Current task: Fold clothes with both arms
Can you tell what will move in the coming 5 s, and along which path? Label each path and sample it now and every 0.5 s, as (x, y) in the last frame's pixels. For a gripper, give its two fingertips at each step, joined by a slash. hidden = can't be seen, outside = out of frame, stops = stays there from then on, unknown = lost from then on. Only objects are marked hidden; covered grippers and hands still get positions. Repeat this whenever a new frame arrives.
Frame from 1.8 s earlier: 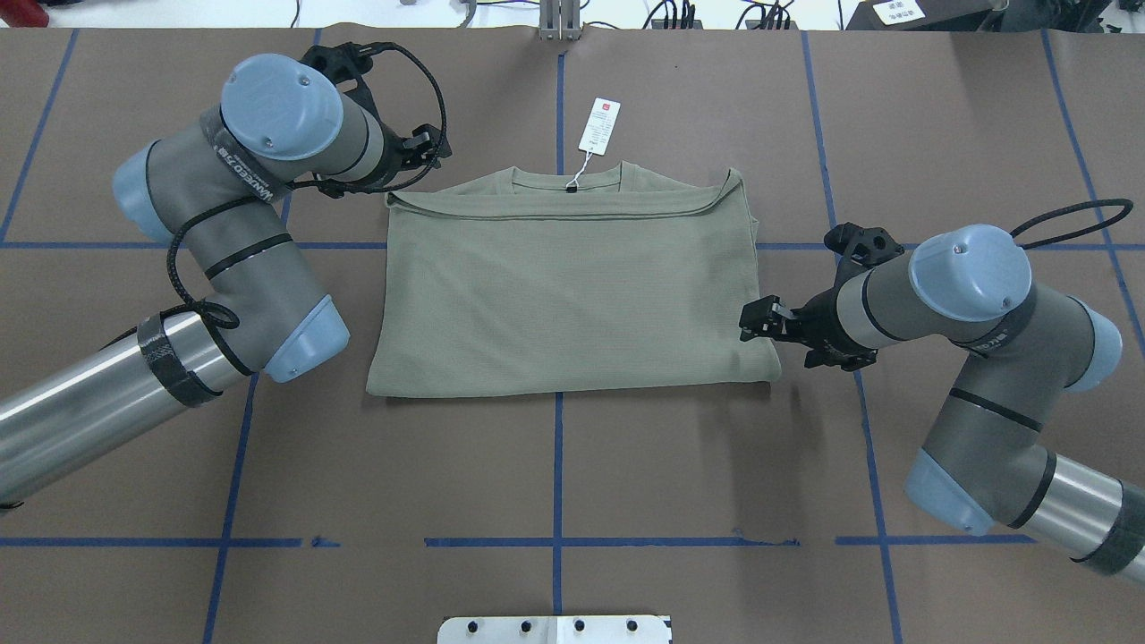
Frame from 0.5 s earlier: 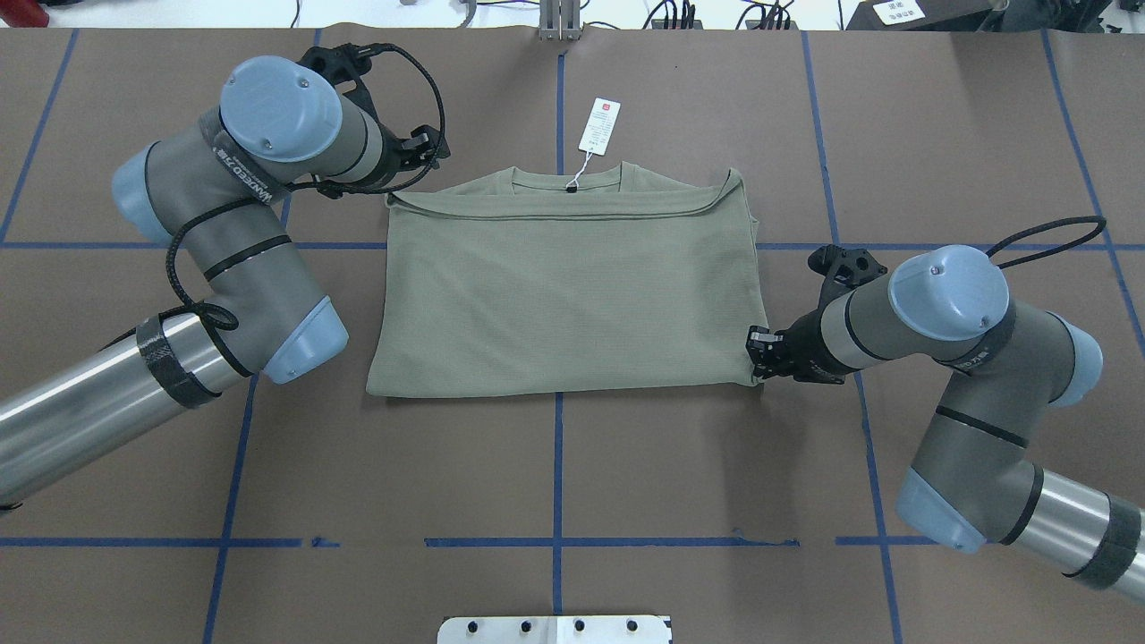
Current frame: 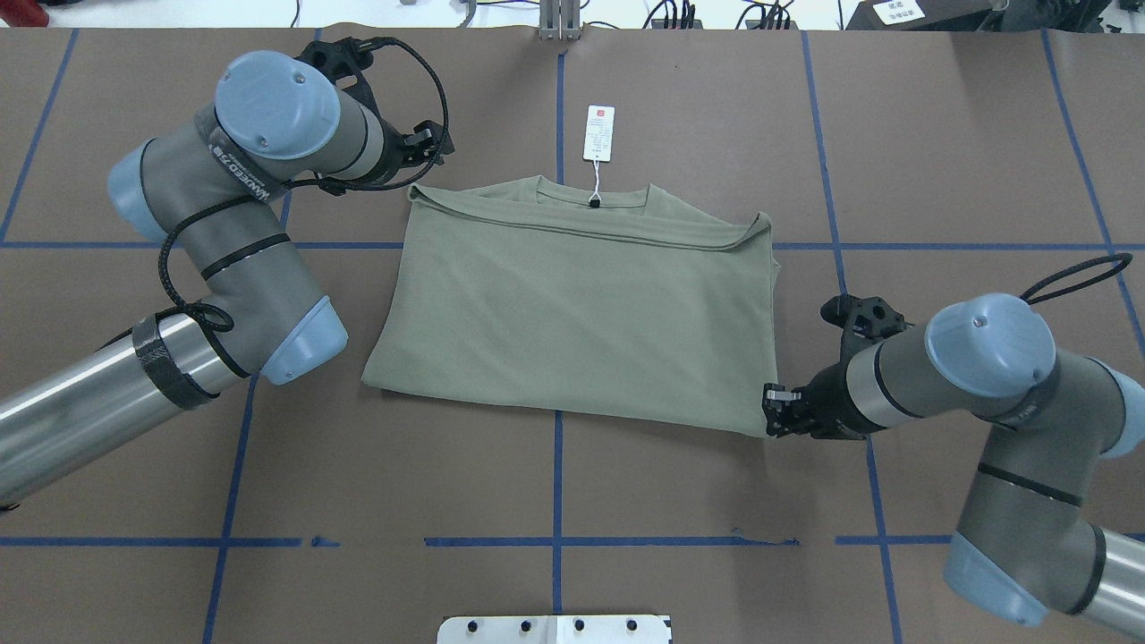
olive green T-shirt: (581, 310) (655, 396) (687, 443) (699, 463) (699, 463) (699, 463) (699, 463) (699, 463) (699, 463) (692, 456) (671, 429)
robot's left gripper: (375, 181)/(438, 158) (362, 185)/(425, 162) (359, 184)/(422, 161) (395, 237)/(459, 217) (428, 366)/(491, 338) (446, 460)/(506, 426) (446, 460)/(499, 429) (450, 454)/(495, 428) (462, 450)/(488, 435) (465, 419)/(467, 418) (445, 337)/(447, 336)
robot's right gripper: (770, 424)/(771, 425) (816, 573)/(818, 574) outside (807, 615)/(865, 624) (812, 473)/(879, 480) (805, 419)/(869, 428) (802, 415)/(867, 424) stops

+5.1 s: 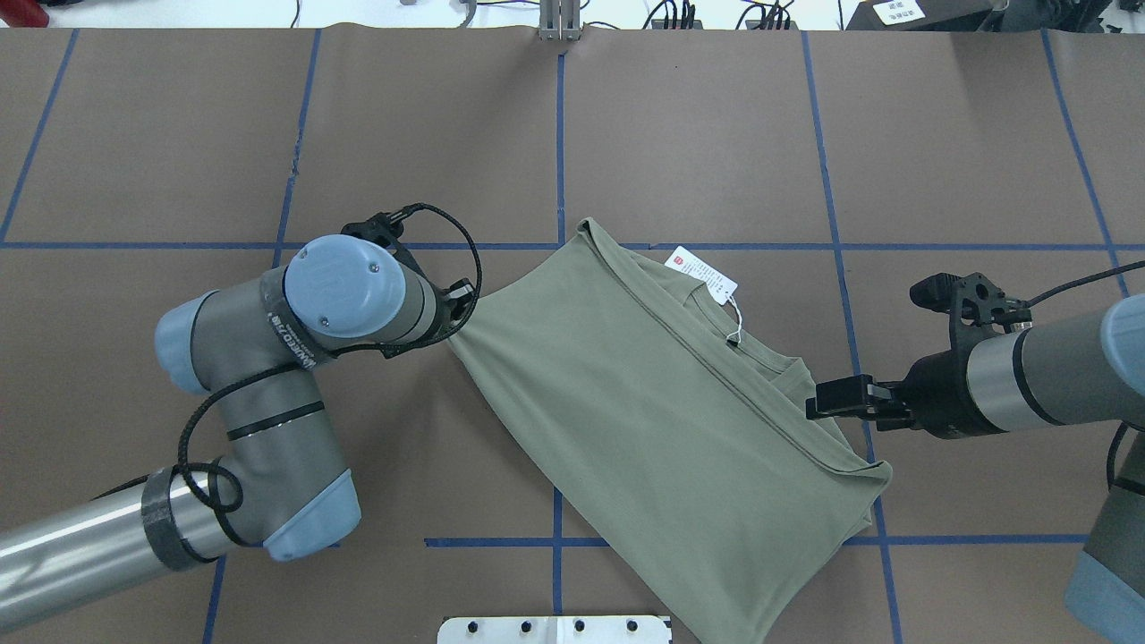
olive green T-shirt: (667, 424) (626, 381) (597, 344) (575, 310) (564, 292) stops
robot's left gripper: (447, 324)/(449, 323) (431, 233)/(433, 232) (419, 163)/(421, 162) (471, 104)/(473, 103) (470, 98)/(499, 90) (451, 104)/(510, 94) (388, 160)/(453, 151) (330, 248)/(401, 242) (321, 272)/(394, 267) (325, 281)/(398, 276) (330, 289)/(402, 285)
robot's right gripper: (808, 410)/(873, 420) (808, 408)/(873, 419) (809, 408)/(873, 419) (809, 407)/(873, 419) (810, 407)/(875, 419) (806, 399)/(871, 410) (724, 382)/(794, 387) (637, 400)/(706, 388) (635, 419)/(700, 399) (641, 422)/(705, 403) (647, 427)/(710, 407)

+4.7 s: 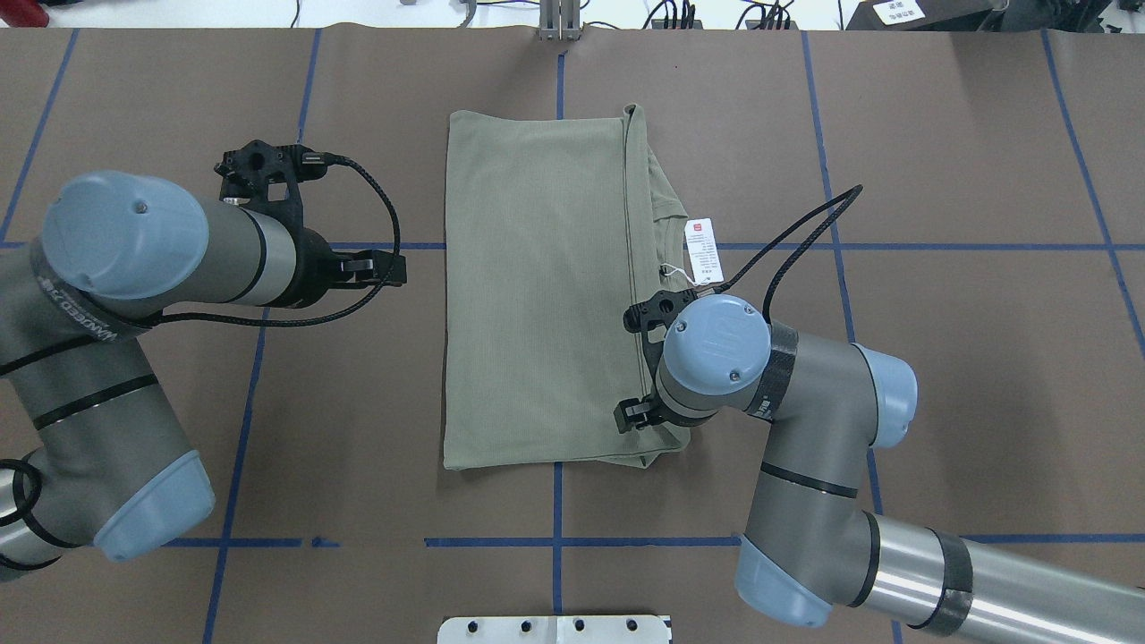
olive green T-shirt: (564, 292) (564, 292) (564, 292) (564, 292) (565, 293) (567, 293) (567, 293) (567, 293) (567, 293) (573, 294) (587, 297)
robot's left gripper: (326, 282)/(399, 278) (332, 292)/(404, 289) (340, 305)/(412, 302) (348, 309)/(419, 306) (350, 312)/(421, 308) stops
robot's right gripper: (643, 424)/(707, 405) (648, 427)/(711, 408) (659, 423)/(722, 404) (690, 423)/(753, 405) (724, 427)/(789, 409) (674, 363)/(738, 345) (643, 332)/(704, 314) (651, 329)/(712, 311) (660, 331)/(721, 312) (691, 329)/(751, 310) (712, 318)/(773, 300)

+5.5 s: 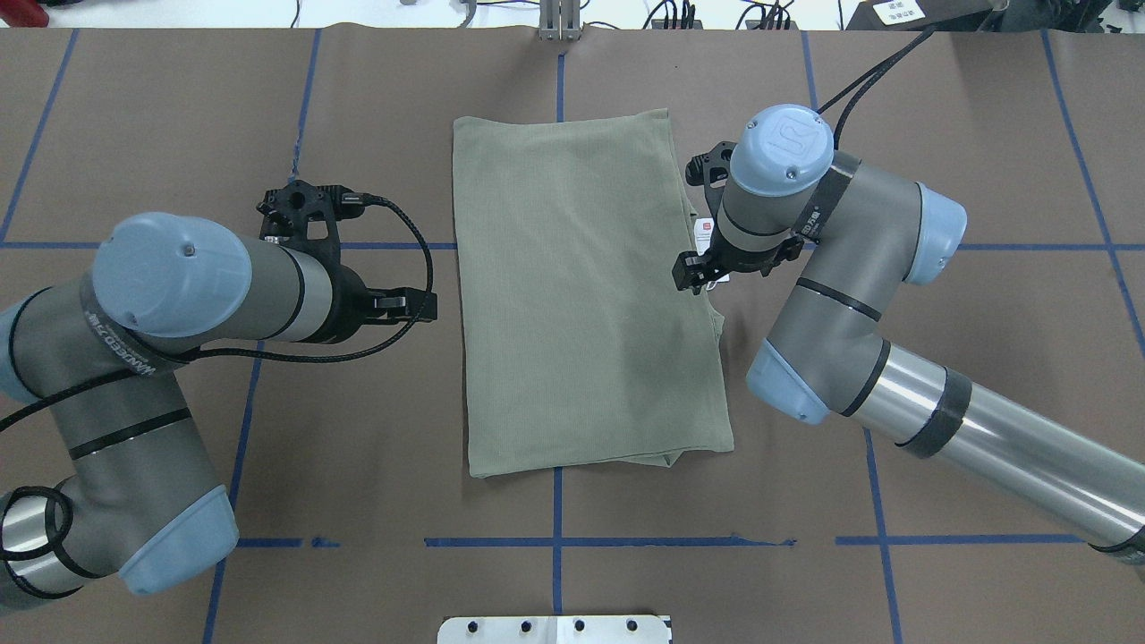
robot's left gripper: (356, 314)/(427, 311) (372, 338)/(442, 331) (432, 472)/(500, 451) (456, 490)/(520, 464) (455, 481)/(514, 456) (460, 474)/(511, 452) (463, 470)/(514, 449) (470, 467)/(520, 446) (482, 463)/(513, 449) (500, 458)/(504, 457) (505, 463)/(509, 461)
robot's right gripper: (696, 287)/(758, 270) (676, 262)/(740, 247) (691, 281)/(757, 266) (686, 294)/(752, 281) (687, 296)/(753, 283) (687, 296)/(753, 283) (687, 296)/(753, 283) (688, 296)/(754, 283) (688, 297)/(754, 283) (688, 297)/(754, 284) (663, 339)/(733, 339)

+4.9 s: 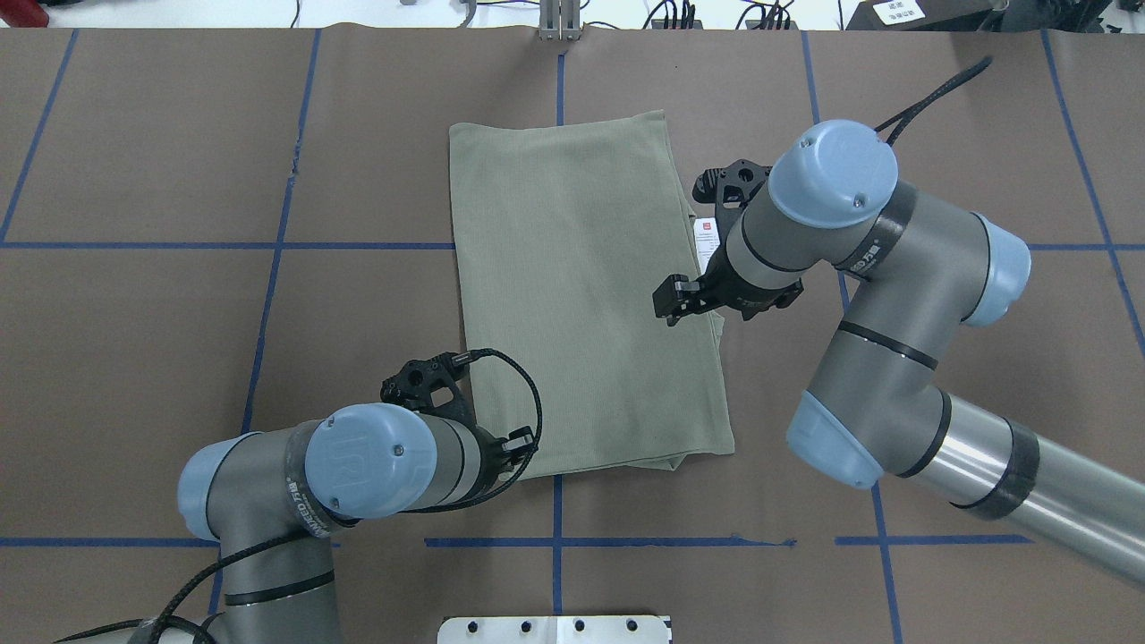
robot's right gripper: (667, 330)/(736, 327) (662, 394)/(732, 408) (673, 420)/(739, 443) (675, 431)/(740, 456) (668, 441)/(733, 464) (669, 437)/(733, 461) (672, 428)/(736, 452) (674, 426)/(738, 450) (674, 427)/(737, 451) (689, 436)/(716, 446) (687, 438)/(695, 441)

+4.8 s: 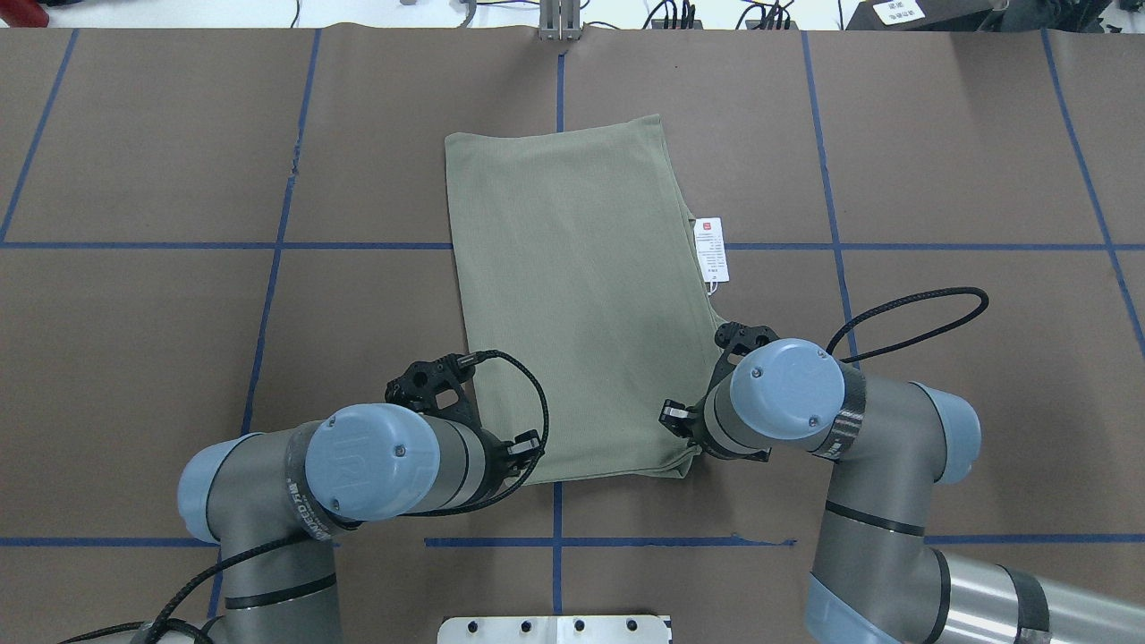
olive green T-shirt: (580, 308) (577, 310) (573, 330) (567, 380) (569, 398) (568, 368) (567, 325) (566, 315) (565, 308) stops
robot's left gripper: (511, 467)/(515, 465) (510, 467)/(514, 465) (505, 486)/(509, 484) (495, 556)/(500, 554) (482, 556)/(487, 554) (468, 425)/(473, 424) (475, 338)/(480, 336) (476, 282)/(481, 280) (456, 208)/(464, 205) (388, 145)/(441, 128) (301, 110)/(366, 97)
robot's right gripper: (693, 439)/(701, 442) (678, 435)/(686, 439) (670, 446)/(678, 450) (654, 524)/(663, 527) (656, 509)/(665, 513) (638, 384)/(645, 388) (632, 287)/(639, 292) (628, 265)/(635, 270) (632, 221)/(641, 228) (641, 175)/(685, 206) (733, 142)/(790, 167)

